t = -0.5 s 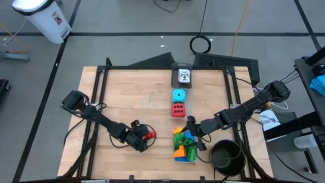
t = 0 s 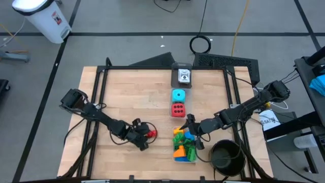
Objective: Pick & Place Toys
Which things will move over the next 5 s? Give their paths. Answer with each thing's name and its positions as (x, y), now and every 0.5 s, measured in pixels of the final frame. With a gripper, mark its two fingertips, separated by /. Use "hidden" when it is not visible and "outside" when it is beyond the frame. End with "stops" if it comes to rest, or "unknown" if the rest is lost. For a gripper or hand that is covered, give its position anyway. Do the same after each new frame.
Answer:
red toy block: (151, 134) (158, 131) (165, 129) (174, 128) (189, 133) stops
robot's left gripper: (149, 132)/(150, 137) (164, 129)/(164, 134) (164, 126)/(165, 131) (164, 125)/(165, 135) (164, 127)/(165, 140) (153, 116)/(150, 130) (124, 95)/(124, 108) (129, 98)/(130, 111) stops
robot's right gripper: (183, 144)/(180, 131) (172, 135)/(171, 122) (167, 132)/(166, 125) (175, 129)/(175, 125) (190, 137)/(188, 130) (196, 134)/(193, 123) (212, 120)/(209, 108) (204, 114)/(203, 105) stops

